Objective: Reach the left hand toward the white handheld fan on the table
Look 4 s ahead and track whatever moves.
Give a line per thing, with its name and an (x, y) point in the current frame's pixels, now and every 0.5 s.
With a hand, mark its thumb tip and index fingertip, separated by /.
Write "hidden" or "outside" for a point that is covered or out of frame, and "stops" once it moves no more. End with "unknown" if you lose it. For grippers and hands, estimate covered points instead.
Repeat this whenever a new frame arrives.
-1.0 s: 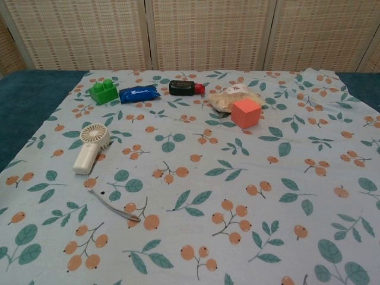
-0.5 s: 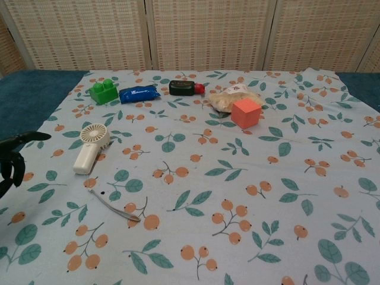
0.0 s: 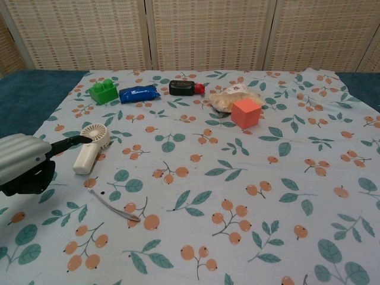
five-fingered robot hand: (49, 175)/(91, 141) (42, 174)/(81, 142) (45, 172)/(83, 142) (48, 173)/(85, 144) (49, 173)/(86, 144) (51, 174)/(89, 144) (51, 176)/(89, 144) (46, 164)/(85, 130) (39, 144)/(80, 108)

